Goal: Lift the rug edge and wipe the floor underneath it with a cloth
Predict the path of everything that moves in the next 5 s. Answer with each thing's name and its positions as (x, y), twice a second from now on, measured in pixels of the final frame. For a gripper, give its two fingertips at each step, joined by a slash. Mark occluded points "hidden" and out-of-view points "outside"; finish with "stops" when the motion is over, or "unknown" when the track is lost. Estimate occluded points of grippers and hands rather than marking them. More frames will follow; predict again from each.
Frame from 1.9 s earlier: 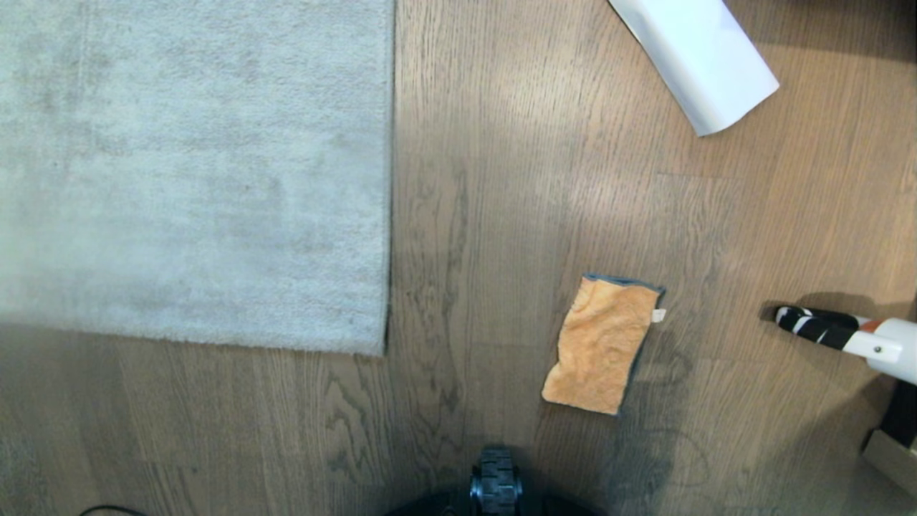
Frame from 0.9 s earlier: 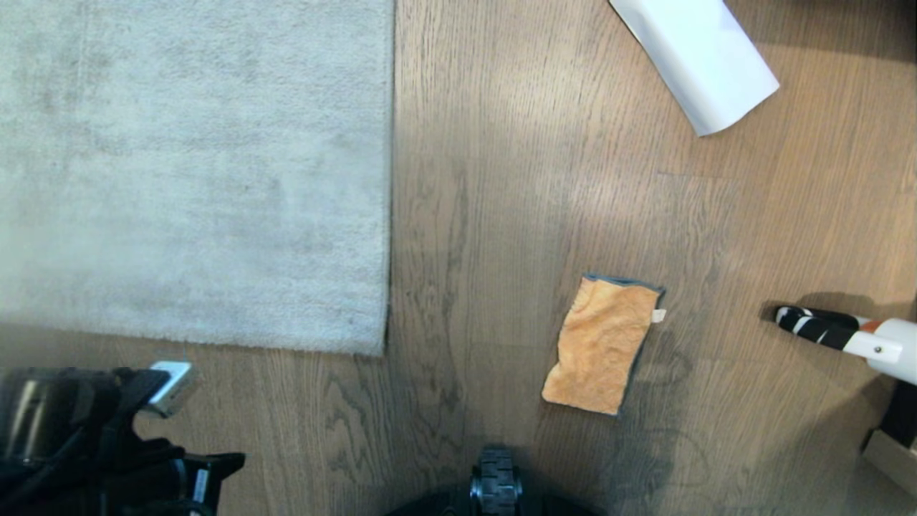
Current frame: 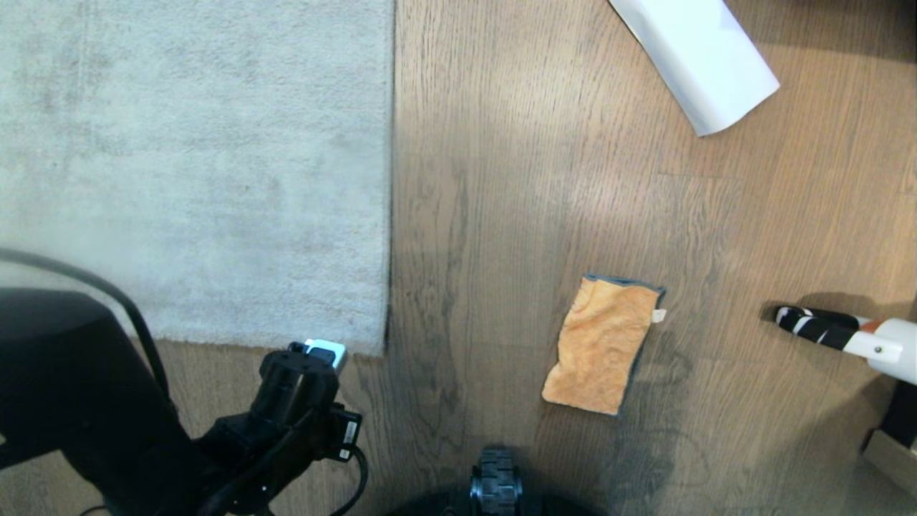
robot's left gripper: (338, 412)/(340, 413) (340, 396)/(342, 396) (346, 370)/(347, 370) (366, 342)/(368, 342) (370, 341)/(386, 344) (356, 347)/(399, 357) (344, 353)/(398, 368) (335, 358)/(391, 376) (329, 349)/(385, 368) (329, 339)/(382, 360) (323, 327)/(375, 351)

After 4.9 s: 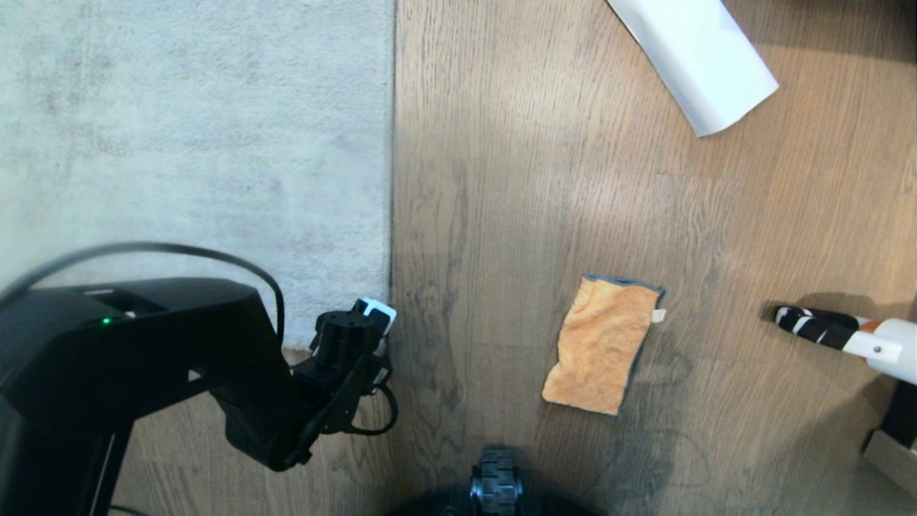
light grey rug: (195, 171) (195, 171) (195, 171) (194, 170) (194, 169) (193, 168) (192, 166) (191, 165) (188, 162) (185, 158) (180, 153)
robot's left gripper: (324, 328)/(376, 351) (320, 320)/(371, 345) (319, 320)/(371, 344) (318, 322)/(364, 342) (322, 324)/(353, 338) (315, 321)/(343, 332) (299, 315)/(323, 324) (277, 311)/(300, 319) (252, 298)/(276, 305) (233, 275)/(260, 281) (218, 260)/(247, 266)

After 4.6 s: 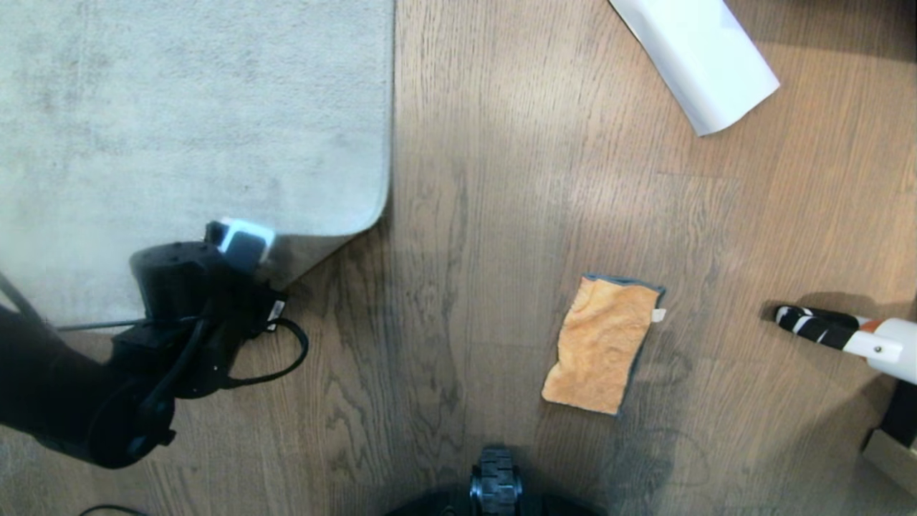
light grey rug: (185, 158) (179, 152) (174, 146) (166, 140) (153, 130) (140, 125) (126, 121) (121, 119) stops
robot's left gripper: (232, 270)/(259, 276) (213, 258)/(243, 264) (171, 240)/(203, 247) (114, 199)/(151, 205) (4, 169)/(52, 172) outside outside outside outside outside outside

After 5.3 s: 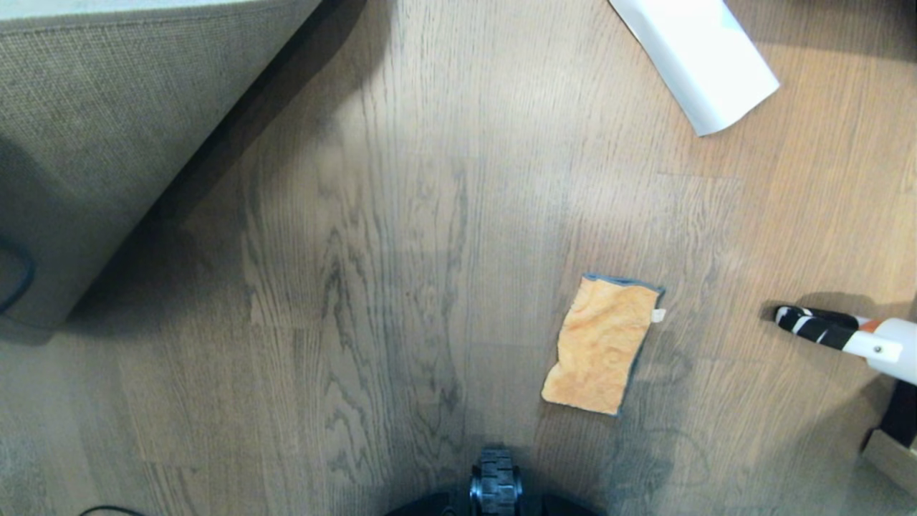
light grey rug: (117, 122) (118, 122) (119, 122) (120, 126) (124, 141) (126, 150) (128, 155) stops
orange cloth: (602, 344) (602, 345) (603, 346) (613, 347) (648, 347) (669, 346) (681, 345) stops

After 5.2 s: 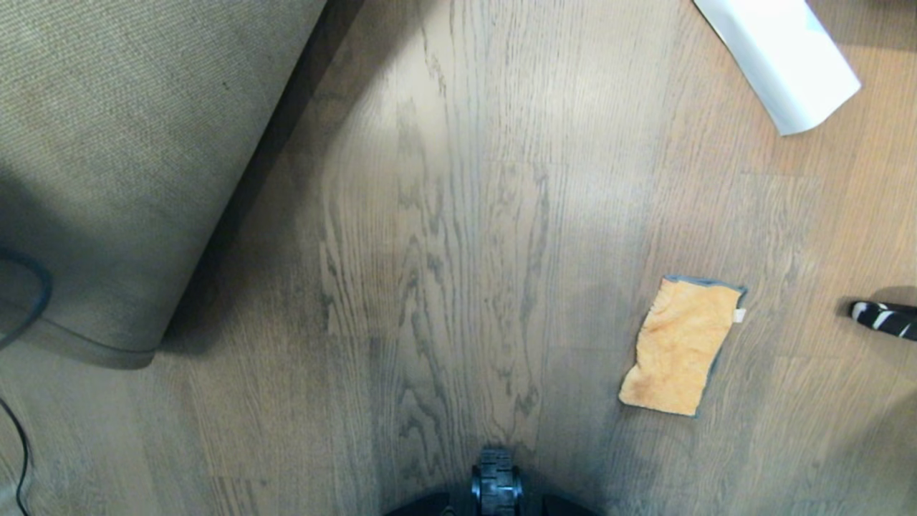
robot's right gripper: outside (890, 509)/(892, 508) (829, 515)/(831, 515) outside outside (732, 468)/(734, 467) (712, 451)/(713, 450) (684, 437)/(685, 437) (660, 452)/(661, 452) (647, 432)/(648, 432) (630, 410)/(642, 405)

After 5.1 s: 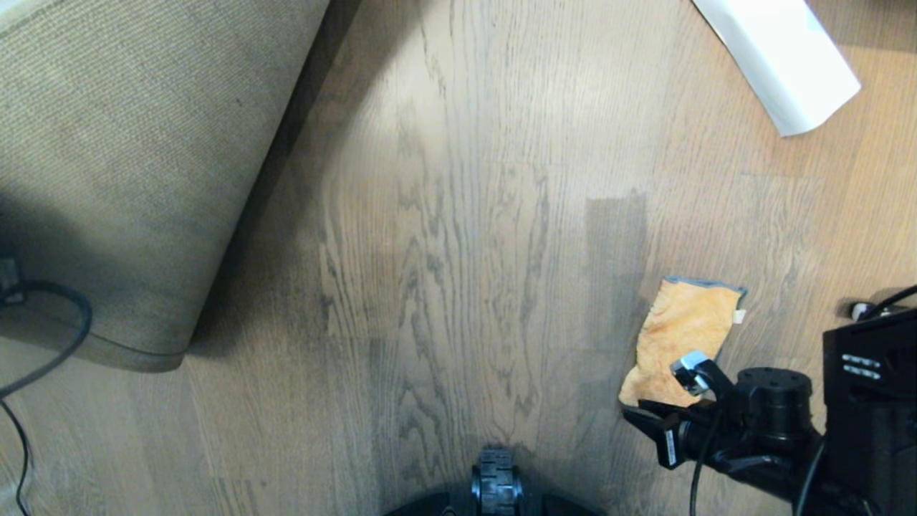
robot's right gripper: (627, 409)/(643, 402) (620, 395)/(656, 381) (633, 375)/(679, 362) (649, 367)/(701, 356) (639, 363)/(692, 350) (636, 365)/(691, 352) (622, 365)/(675, 351) (624, 359)/(678, 347) (626, 353)/(679, 344) (648, 349)/(657, 347) (651, 346)/(653, 346)

